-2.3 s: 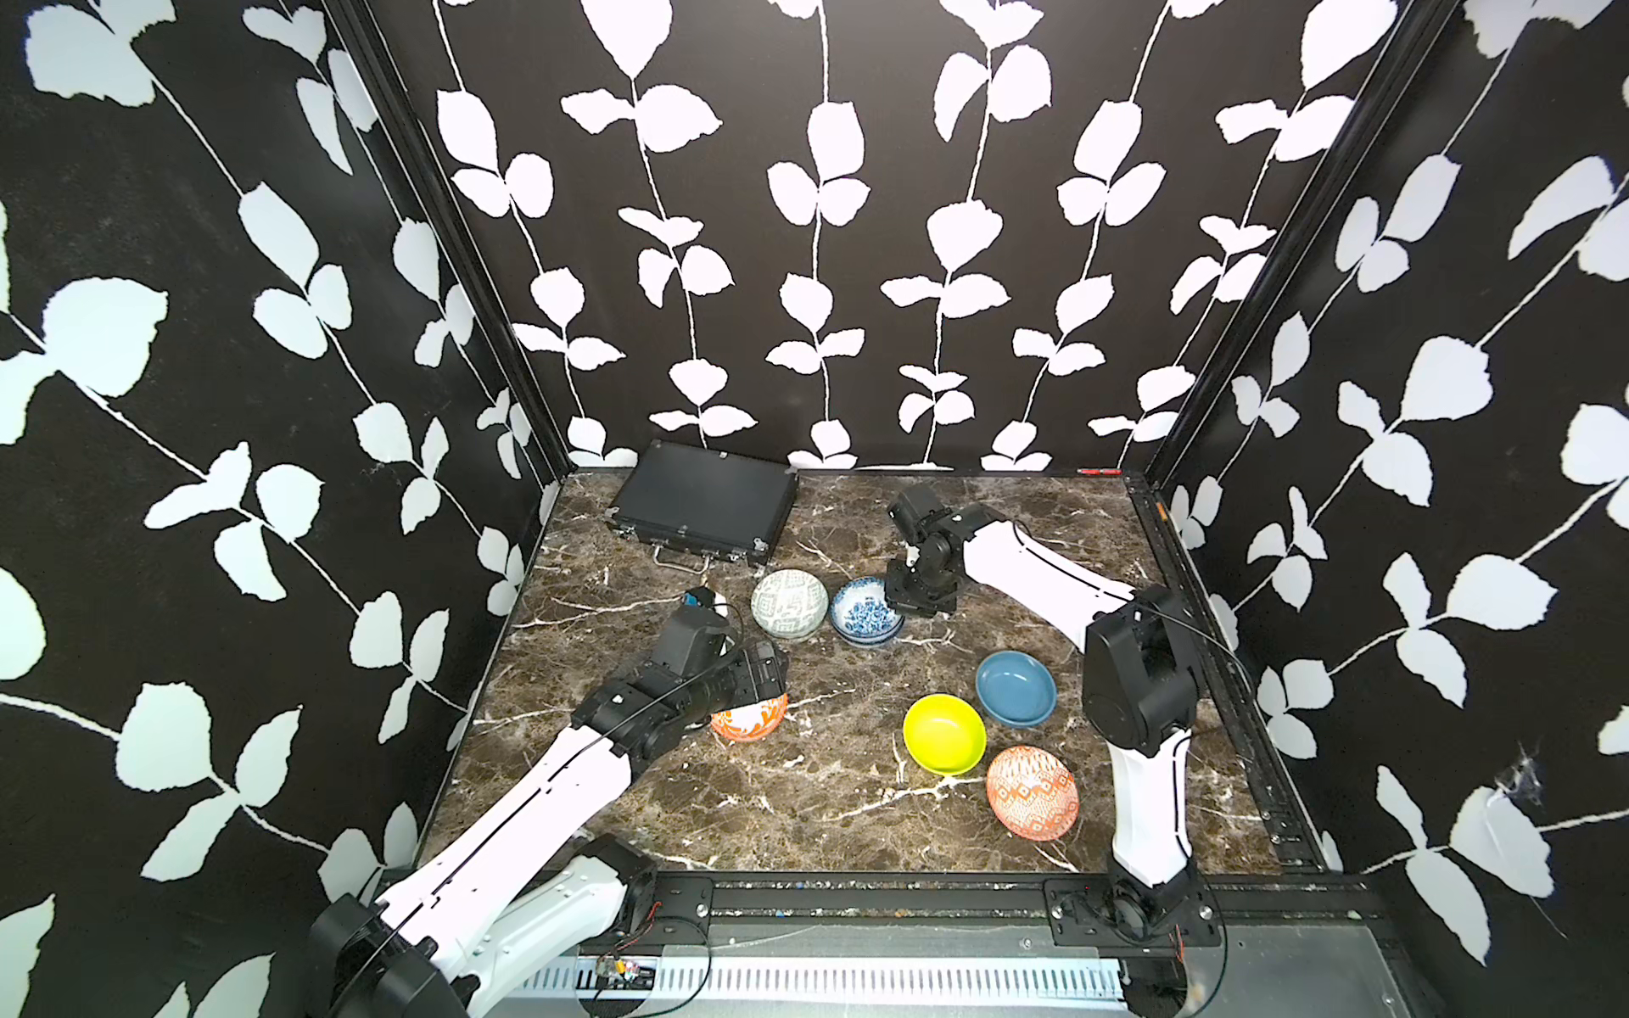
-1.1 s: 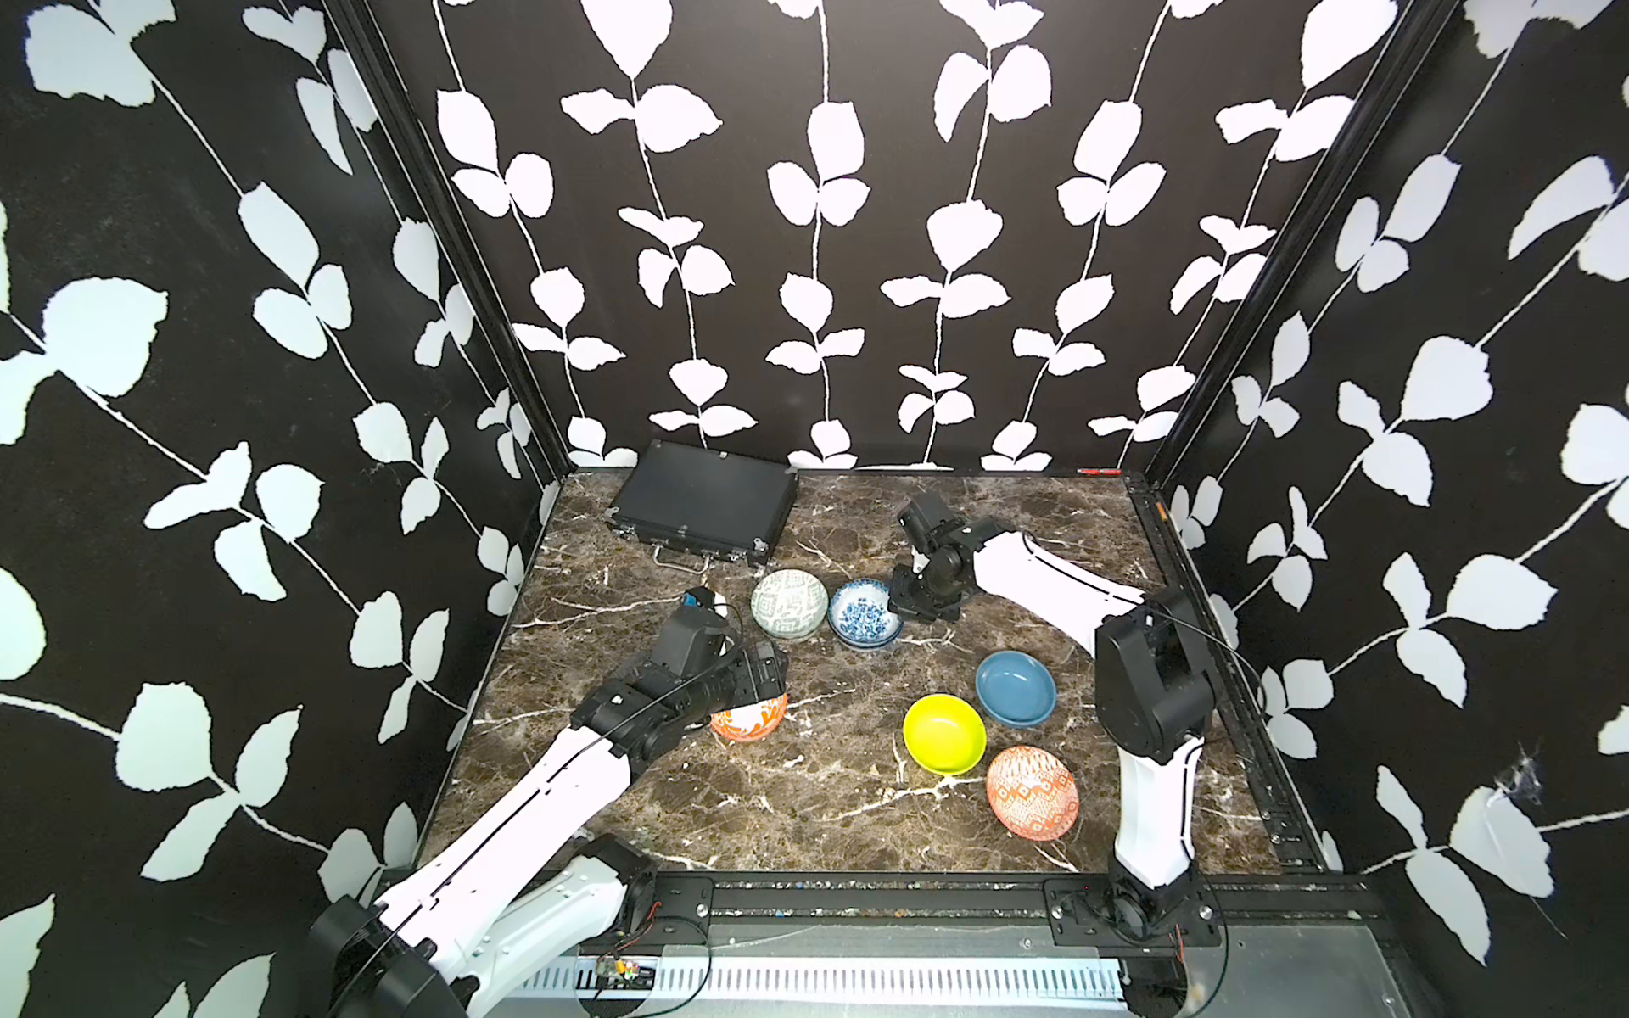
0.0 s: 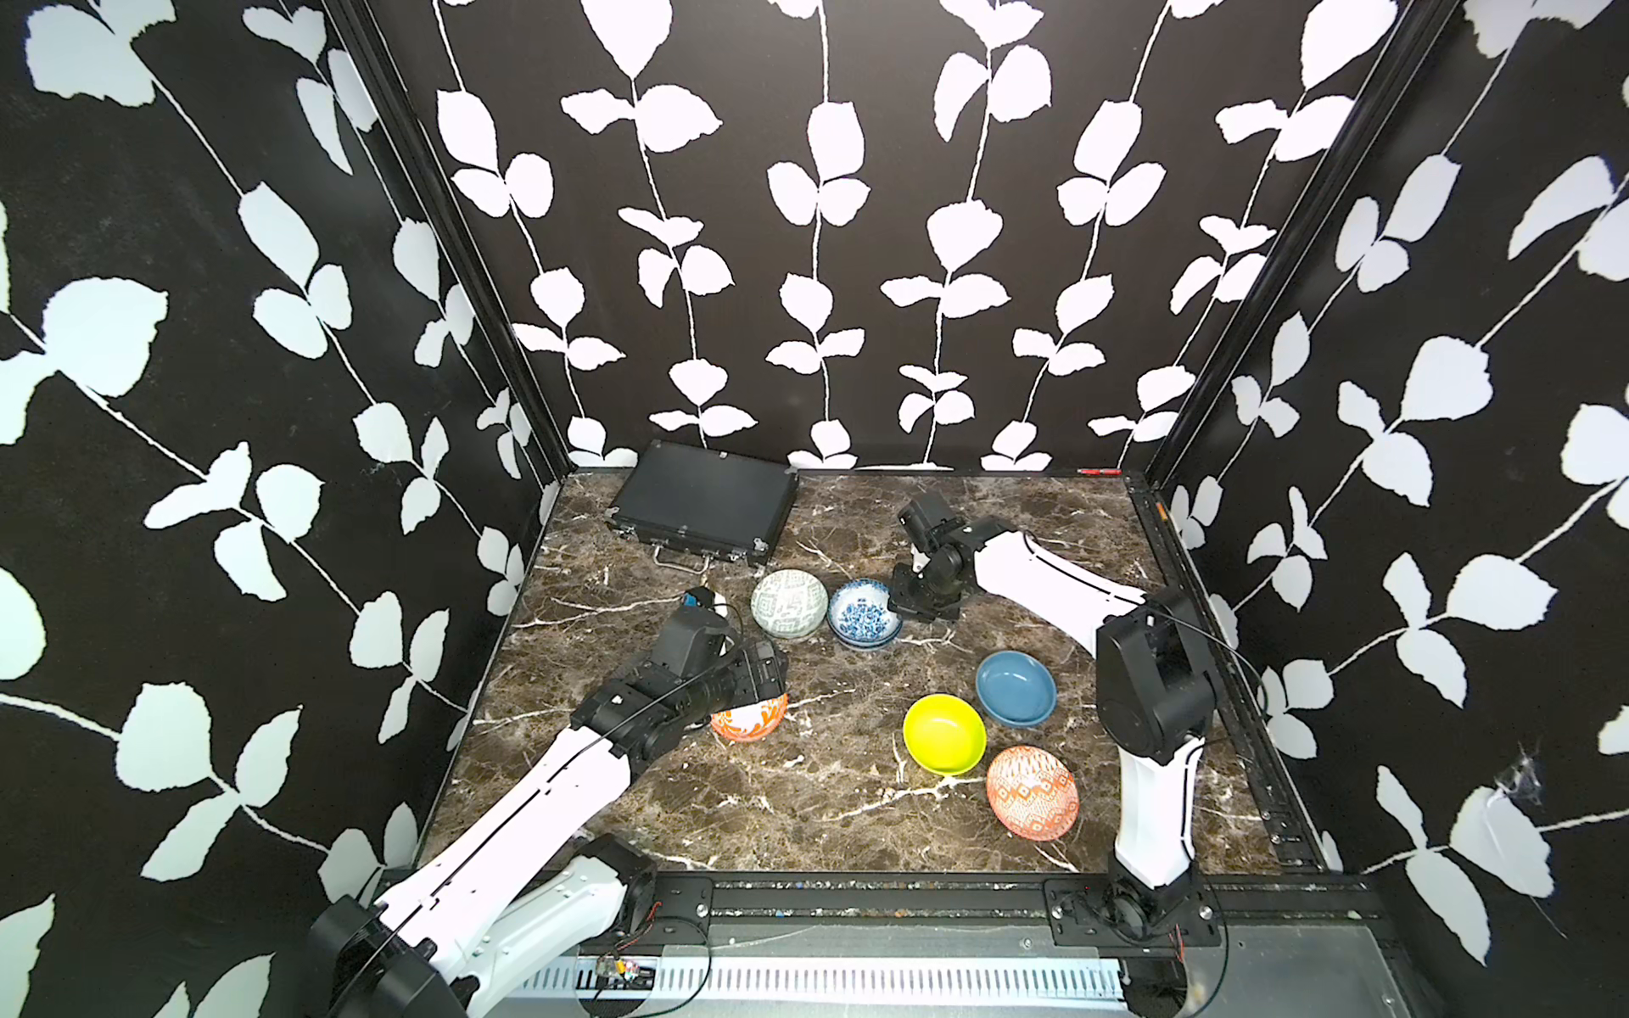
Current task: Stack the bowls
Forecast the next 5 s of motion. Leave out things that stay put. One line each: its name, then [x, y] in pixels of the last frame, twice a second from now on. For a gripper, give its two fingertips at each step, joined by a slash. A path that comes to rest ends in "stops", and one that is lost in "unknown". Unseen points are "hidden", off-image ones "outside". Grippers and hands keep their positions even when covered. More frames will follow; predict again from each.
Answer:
orange and white floral bowl: [746, 705] [746, 705] [746, 705] [746, 705] [746, 705] [769, 707] [798, 679] [809, 669] [820, 667] [865, 664] [938, 618]
robot's left gripper: [725, 675]/[784, 660] [721, 678]/[781, 662] [678, 718]/[739, 687] [695, 740]/[736, 719] [715, 737]/[730, 730] [737, 723]/[741, 722] [766, 693]/[770, 691] [779, 680]/[783, 679] [784, 681]/[792, 679] [760, 663]/[824, 644] [740, 670]/[803, 664]
robot's right gripper: [900, 616]/[900, 616] [888, 604]/[916, 613] [923, 617]/[957, 627] [926, 628]/[958, 638] [909, 634]/[940, 643] [850, 668]/[883, 672] [828, 672]/[860, 672] [832, 673]/[856, 673] [852, 671]/[854, 671] [902, 669]/[904, 669] [971, 631]/[973, 632]

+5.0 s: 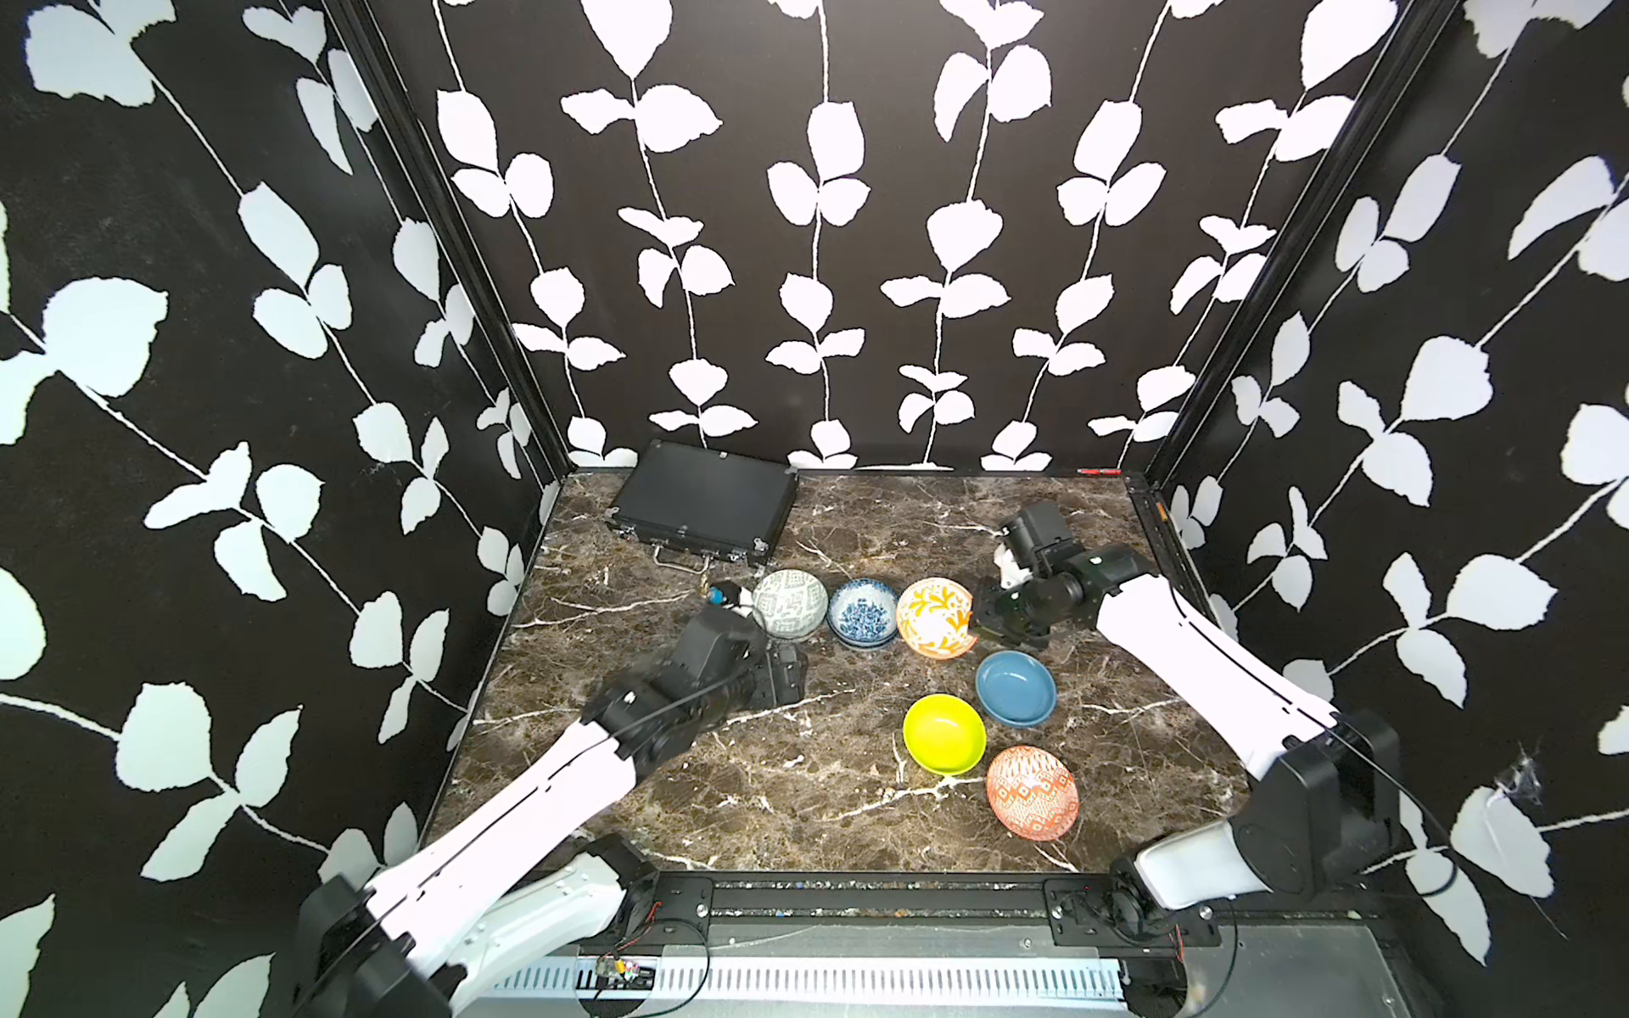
robot's right gripper: [968, 632]/[970, 633] [979, 630]/[980, 631] [973, 621]/[974, 622] [971, 621]/[973, 622] [968, 626]/[969, 627] [962, 624]/[974, 630] [958, 608]/[981, 620] [1010, 664]/[1041, 677] [1043, 758]/[1077, 774] [1048, 776]/[1077, 791] [1046, 794]/[1066, 805]

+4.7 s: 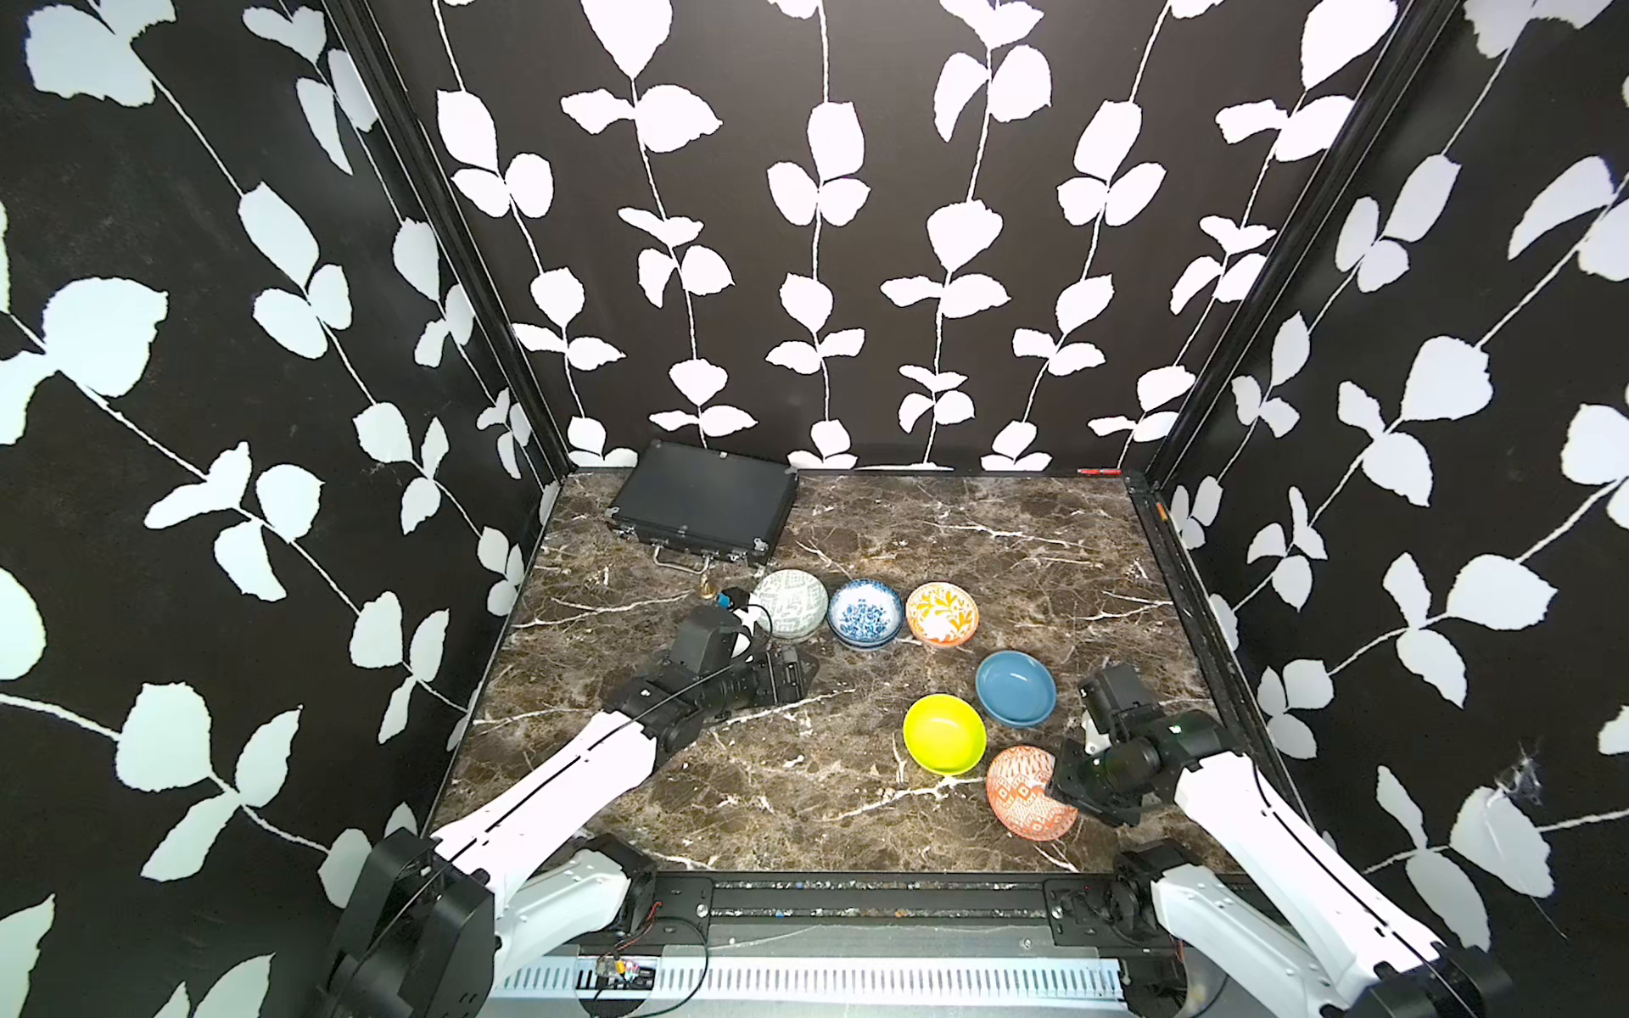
red geometric patterned bowl: [1031, 791] [1025, 781] [1034, 772] [1024, 701] [984, 609] [949, 583] [940, 583] [938, 588] [942, 598] stops
robot's right gripper: [1047, 793]/[1073, 807] [1052, 800]/[1058, 803] [1068, 803]/[1070, 804] [1067, 730]/[1070, 732] [1009, 622]/[1011, 623] [972, 601]/[974, 602] [965, 600]/[967, 601] [964, 602]/[966, 603] [968, 612]/[970, 613] stops

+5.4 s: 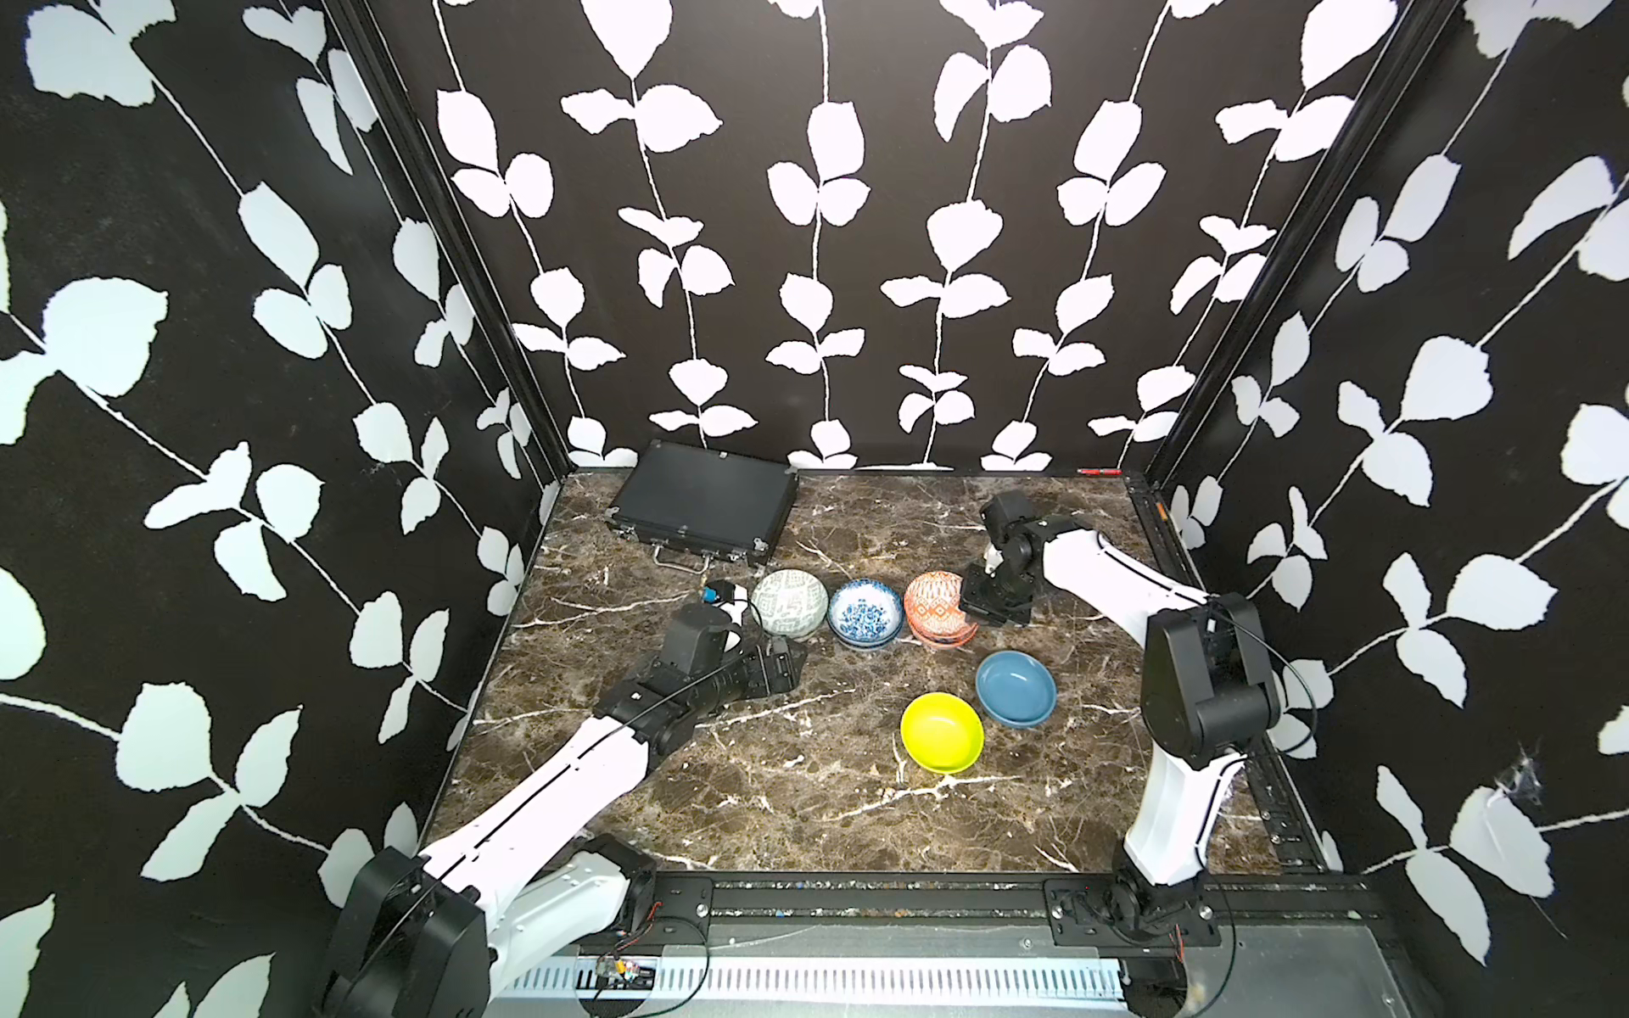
yellow bowl: [942, 733] [942, 733] [942, 733] [942, 733] [942, 733] [942, 733] [942, 733] [942, 733] [940, 732] [932, 726] [900, 708]
robot's left gripper: [750, 661]/[804, 651] [749, 657]/[803, 648] [749, 657]/[803, 648] [748, 657]/[802, 648] [747, 657]/[801, 648] [747, 657]/[801, 648] [747, 657]/[801, 648] [746, 658]/[799, 648] [742, 661]/[795, 649] [727, 664]/[780, 652] [714, 669]/[768, 655]
robot's right gripper: [966, 620]/[968, 621] [961, 615]/[975, 621] [960, 612]/[983, 621] [966, 611]/[987, 619] [977, 615]/[978, 615] [975, 617]/[975, 618] [967, 614]/[989, 624] [987, 643]/[1016, 656] [967, 733]/[1002, 744] [954, 734]/[971, 739] [930, 710]/[932, 710]

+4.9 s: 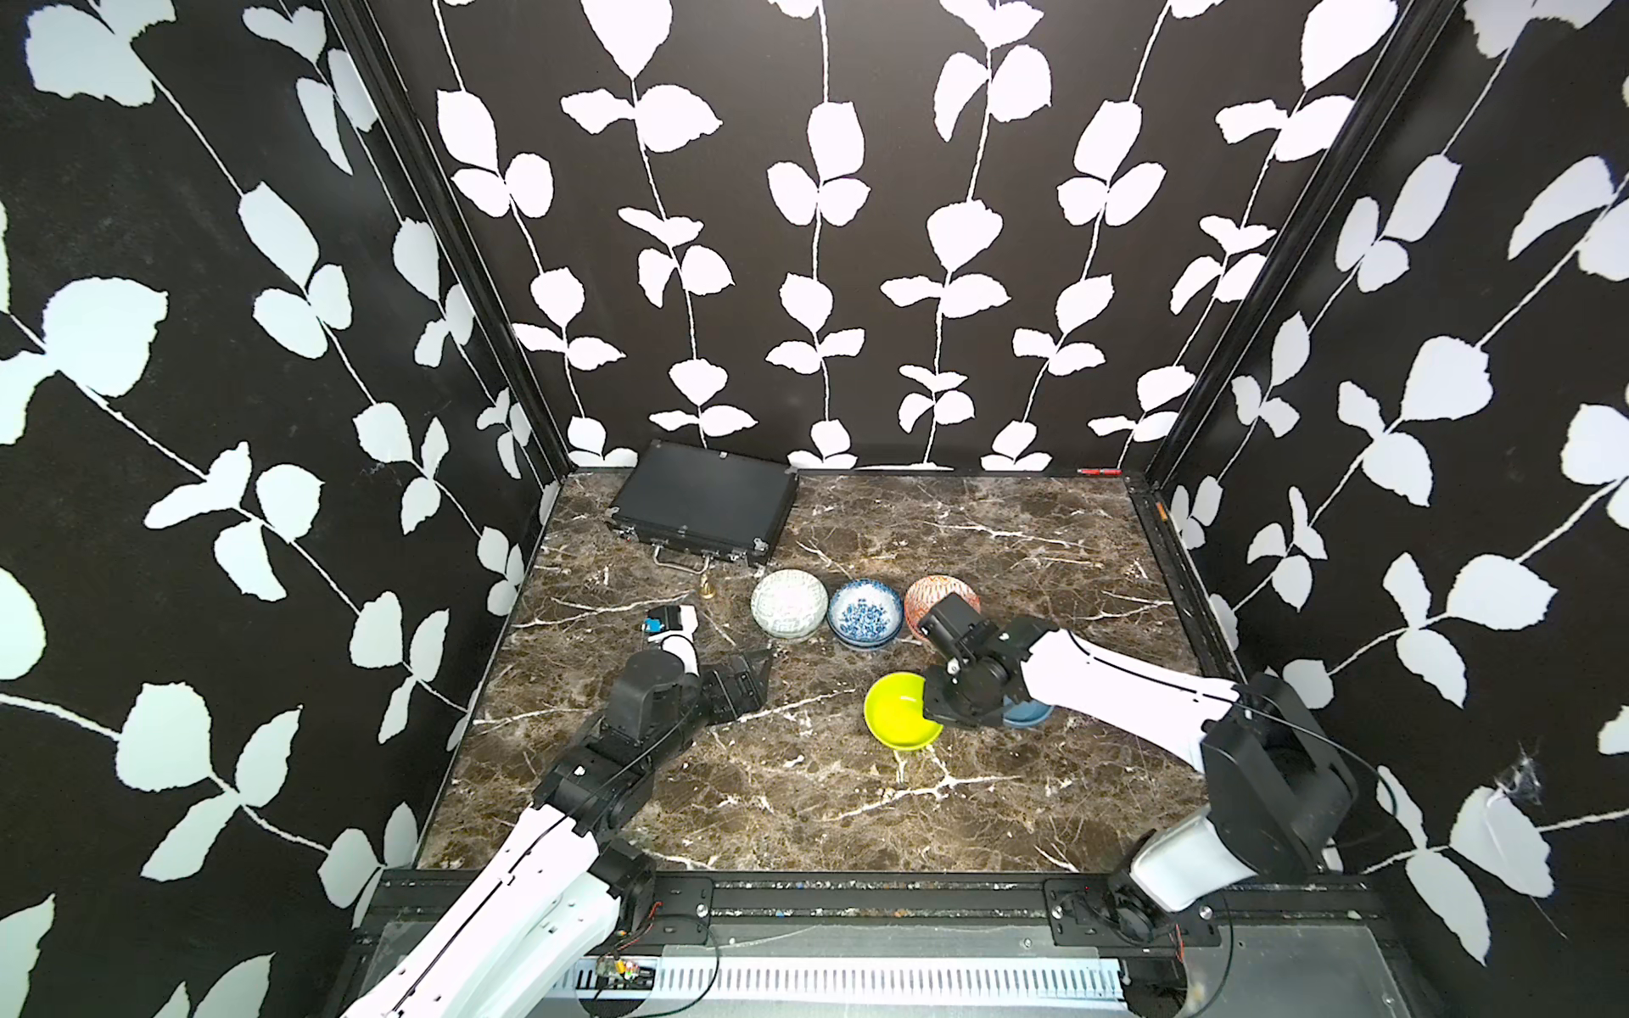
plain blue bowl: [1016, 687] [1016, 687] [1016, 687] [1016, 687] [1016, 687] [1015, 690] [1011, 696] [975, 687] [914, 674] [883, 680] [882, 684]
robot's right gripper: [937, 719]/[940, 720] [918, 706]/[920, 706] [905, 696]/[935, 703] [1005, 698]/[1047, 715] [1022, 714]/[1058, 730] [1036, 716]/[1051, 724] [1038, 722]/[1040, 723] [1009, 705]/[1011, 706] [931, 682]/[933, 683] [914, 689]/[917, 690] [905, 686]/[927, 689]

